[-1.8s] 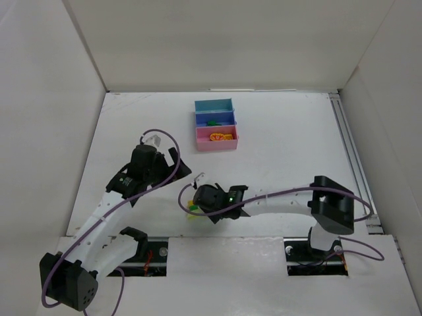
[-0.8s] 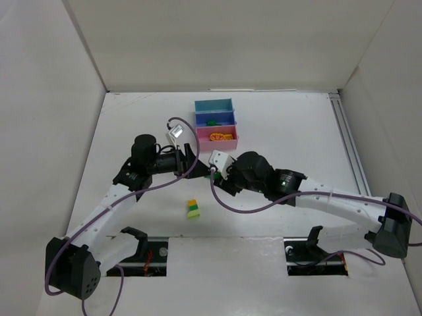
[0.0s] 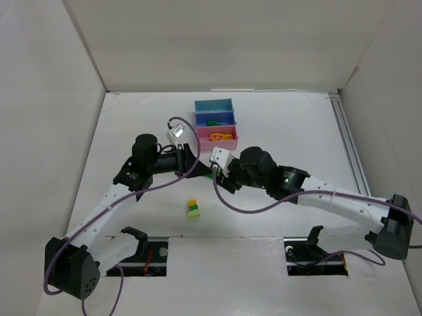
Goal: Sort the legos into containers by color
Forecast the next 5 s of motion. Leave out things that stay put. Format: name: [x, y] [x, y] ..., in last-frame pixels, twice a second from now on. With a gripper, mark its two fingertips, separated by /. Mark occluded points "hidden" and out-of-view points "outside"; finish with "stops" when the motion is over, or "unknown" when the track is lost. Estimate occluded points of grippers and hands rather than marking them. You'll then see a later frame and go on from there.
small lime lego brick: [219, 172] [224, 168] hidden hidden hidden [206, 105] [205, 107] stops
small green lego brick: [213, 174] [211, 170] [201, 157] [189, 145] [189, 144] [191, 145] [192, 143] [202, 143] [207, 147] stops
green lego brick with pale patch: [208, 174] [206, 168] [197, 157] [185, 145] [185, 144] [187, 144] [188, 142] [197, 142] [202, 146] stops
robot's left gripper: [206, 169]/[211, 170] [206, 166]/[209, 166] [197, 156]/[202, 155] [178, 140]/[183, 138] [181, 141]/[186, 139] [184, 142]/[190, 140] [185, 141]/[190, 140] [194, 136]/[198, 136] [201, 142]/[204, 143] stops
robot's right gripper: [215, 181]/[219, 168] [220, 177]/[225, 164] [229, 168]/[237, 157] [224, 119]/[235, 114] [218, 111]/[229, 108] [216, 106]/[227, 104] [213, 109]/[228, 105] [217, 139]/[225, 124] [204, 158]/[210, 140] [203, 157]/[207, 143] [203, 155]/[206, 146]

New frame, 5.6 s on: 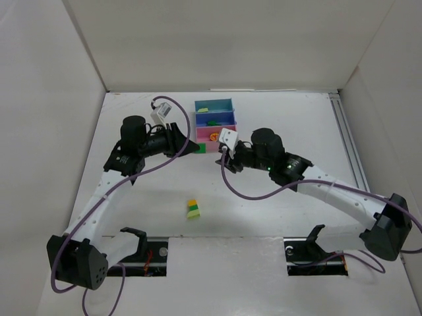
small green lego brick: [202, 148] [206, 151] [206, 152] hidden hidden hidden hidden [227, 121] stops
green lego brick with pale patch: [198, 148] [201, 150] [201, 151] [187, 139] hidden hidden hidden hidden hidden hidden [212, 124]
robot's left gripper: [195, 146]/[198, 146] [199, 148]/[202, 149] [199, 148]/[202, 148] [184, 138]/[188, 138] [171, 133]/[176, 131] [166, 133]/[172, 130] [180, 125]/[186, 122] [206, 113]/[211, 112] [207, 118]/[213, 117] [205, 122]/[218, 120] [193, 119]/[215, 114]
robot's right gripper: [215, 161]/[218, 152] [201, 159]/[204, 142] [201, 157]/[202, 147] [226, 159]/[229, 151] [221, 123]/[228, 119] [221, 121]/[228, 118] [224, 121]/[236, 118] [261, 120]/[275, 119] [277, 133]/[292, 134] [278, 137]/[293, 137] [274, 140]/[291, 138]

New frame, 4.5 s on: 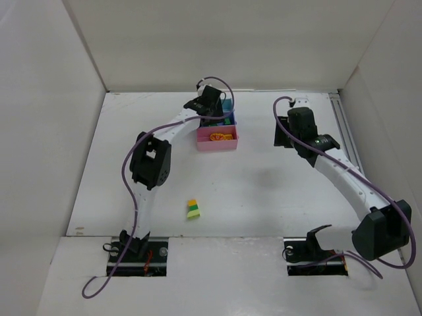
green lego brick: [193, 207] [193, 207] [193, 207] [193, 207] hidden hidden [201, 151] hidden hidden hidden hidden
wide lime lego brick: [193, 214] [193, 214] [193, 214] [193, 214] [195, 209] [205, 184] [203, 164] [198, 156] hidden hidden hidden
robot's left gripper: [205, 122]/[218, 120] [193, 119]/[215, 114] [157, 169]/[179, 157] [145, 175]/[165, 159] [142, 176]/[162, 160] [153, 171]/[174, 158] [186, 167]/[206, 163] [194, 165]/[215, 160] [193, 161]/[209, 156] [193, 158]/[202, 155] [194, 159]/[200, 156]
robot's right gripper: [278, 137]/[293, 137] [274, 140]/[291, 138] [210, 200]/[219, 187] [183, 201]/[197, 194] [191, 205]/[198, 202] [194, 189]/[202, 187] [202, 150]/[208, 152] [197, 148]/[203, 150] [193, 150]/[199, 153] [190, 151]/[195, 154] [190, 150]/[195, 153]

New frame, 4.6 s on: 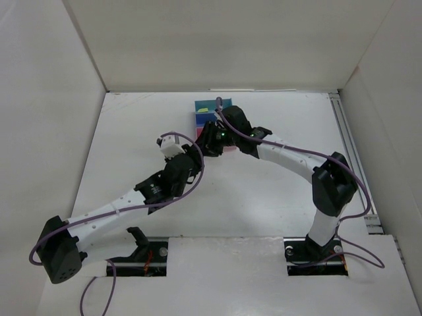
robot's left gripper: [194, 157]/[200, 154] [196, 162]/[202, 160] [200, 164]/[206, 163] [195, 130]/[201, 127] [204, 131]/[210, 129] [206, 112]/[211, 111] [207, 102]/[213, 100] [205, 102]/[217, 98] [200, 109]/[217, 105] [208, 132]/[221, 131] [216, 140]/[225, 141]
robot's right gripper: [189, 151]/[195, 154] [198, 141]/[203, 145] [229, 126]/[234, 129] [253, 138]/[261, 139] [260, 140]/[268, 141] [260, 141]/[268, 142] [258, 139]/[266, 139] [258, 139]/[266, 139] [238, 138]/[244, 133] [225, 155]/[227, 147] [224, 161]/[224, 152]

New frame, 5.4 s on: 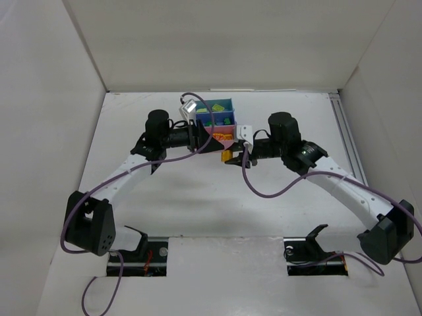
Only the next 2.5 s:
orange lego brick: [227, 155] [224, 150] [224, 147] hidden hidden [211, 130]
robot's left gripper: [217, 144]/[224, 146] [221, 144]/[225, 147] [224, 144]/[227, 145] [227, 143]/[231, 143] [222, 140]/[226, 140] [208, 121]/[214, 119]
robot's right gripper: [224, 161]/[224, 152] [220, 155]/[221, 146] [218, 151]/[220, 143] [221, 150]/[224, 141] [228, 146]/[235, 133] [258, 134]/[272, 126]

